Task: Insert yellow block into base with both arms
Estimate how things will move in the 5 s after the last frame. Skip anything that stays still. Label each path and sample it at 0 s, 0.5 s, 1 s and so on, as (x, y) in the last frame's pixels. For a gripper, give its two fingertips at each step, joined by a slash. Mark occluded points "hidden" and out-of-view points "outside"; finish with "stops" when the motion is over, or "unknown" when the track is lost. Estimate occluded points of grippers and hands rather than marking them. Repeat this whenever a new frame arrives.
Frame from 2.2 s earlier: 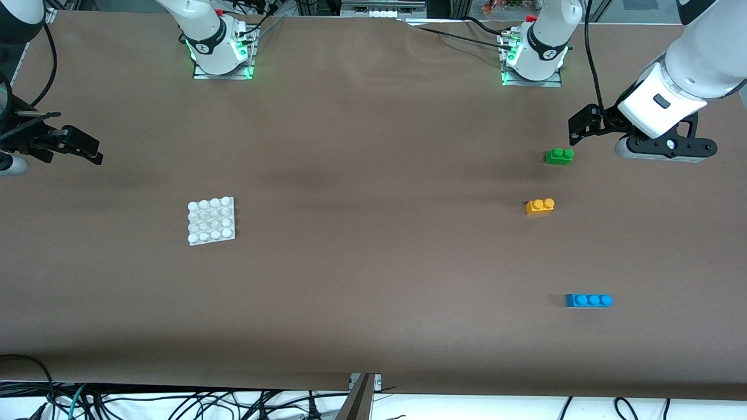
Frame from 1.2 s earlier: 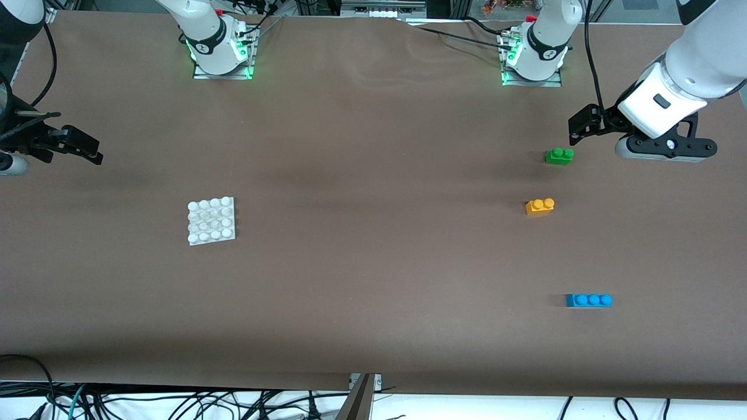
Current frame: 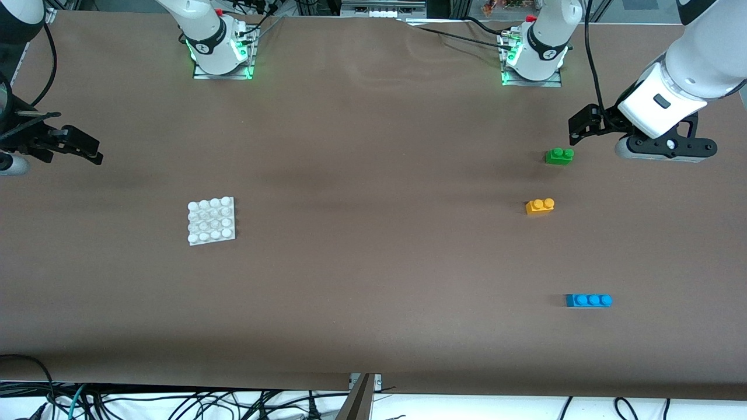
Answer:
robot's right gripper: (53, 158)/(98, 160) (53, 158)/(98, 160) (53, 158)/(98, 160) (56, 160)/(101, 162) (95, 187)/(134, 188) (131, 223)/(165, 224) (157, 232)/(187, 231) (170, 229)/(198, 226) (178, 227)/(204, 224) stops

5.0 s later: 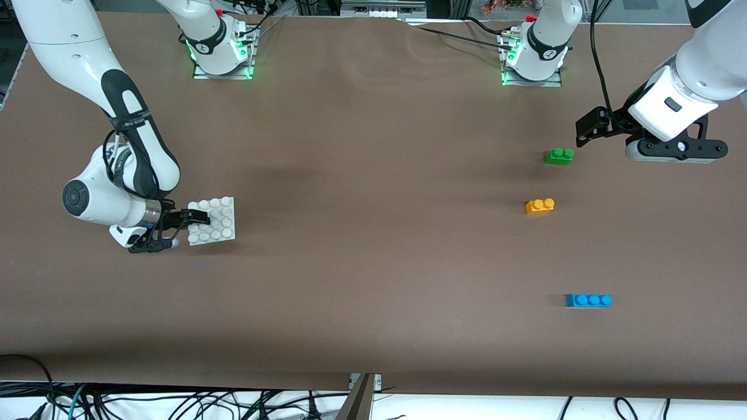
white studded base plate: (211, 220) (211, 220) (211, 220) (212, 221) (220, 222) (234, 223) (247, 224) (257, 225) (267, 225) (281, 224) (299, 225)
robot's right gripper: (181, 225)/(207, 221) (186, 225)/(208, 222) (189, 225)/(208, 222) (190, 225)/(209, 222) (198, 225)/(217, 222) (212, 225)/(231, 222) (224, 227)/(243, 225) (235, 228)/(253, 226) (247, 228)/(264, 226) (259, 228)/(277, 226) (275, 228)/(293, 226)

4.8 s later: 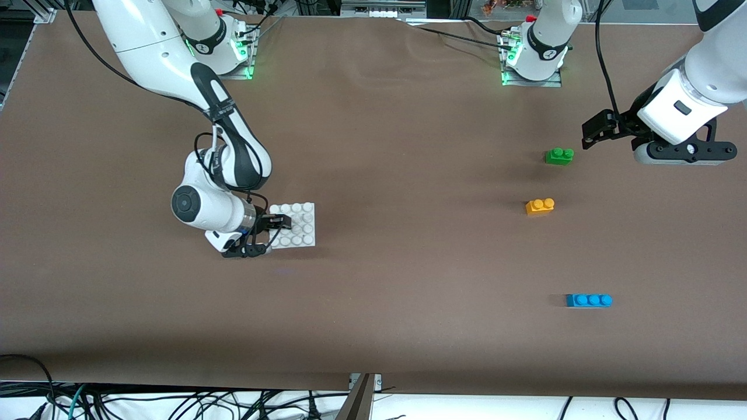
white studded base plate: (292, 225) (308, 224) (326, 224) (343, 222) (358, 219) (369, 217) (378, 217) (388, 216) (395, 215) stops
robot's right gripper: (269, 228)/(287, 226) (285, 226)/(304, 225) (302, 225)/(321, 224) (320, 223)/(339, 222) (337, 220)/(355, 219) (346, 219)/(365, 217) (357, 219)/(375, 218) (366, 218)/(385, 217) (373, 217)/(392, 216) stops

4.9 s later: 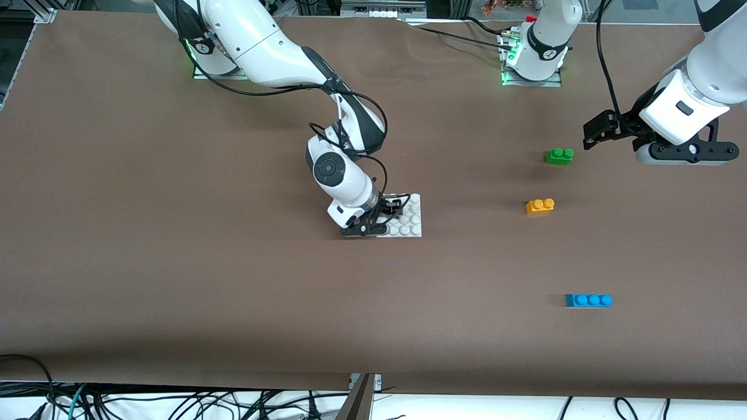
robot's right gripper: (376, 217)/(396, 216) (368, 223)/(397, 221) (349, 227)/(380, 222) (289, 222)/(322, 216) (208, 218)/(243, 211) (135, 202)/(174, 197) (78, 168)/(124, 164) (50, 135)/(97, 136) (56, 135)/(101, 139) stops

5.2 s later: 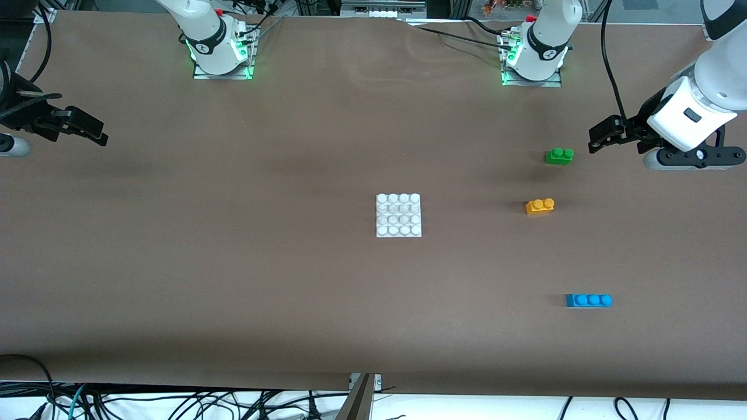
robot's left gripper: (592, 148)/(636, 148) (592, 148)/(636, 148) (591, 148)/(635, 148) (591, 148)/(635, 148) (607, 164)/(649, 161) (581, 195)/(618, 192) (556, 195)/(590, 192) (543, 196)/(574, 194) (535, 204)/(564, 201) (528, 208)/(556, 205) (528, 208)/(555, 204)

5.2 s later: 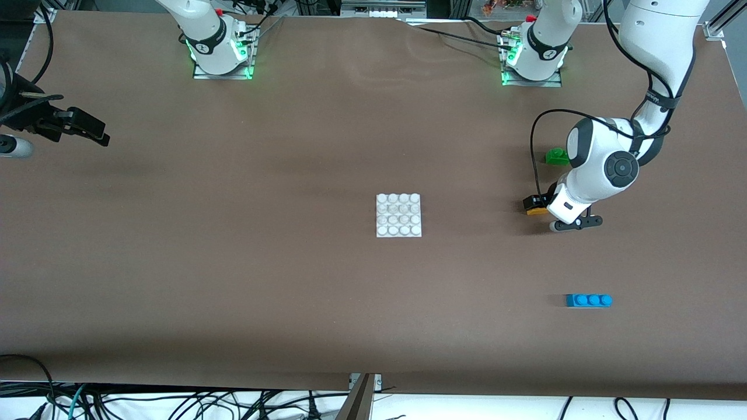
yellow block: (540, 207) (540, 209) (523, 209) (476, 203) (425, 197) hidden hidden hidden hidden hidden hidden
robot's left gripper: (528, 206)/(553, 203) (530, 206)/(550, 204) (528, 210)/(549, 207) (463, 200)/(484, 198) (405, 194)/(427, 194) (389, 192)/(411, 192) (390, 195)/(412, 195) (391, 197)/(412, 196) (390, 201)/(411, 200) stops

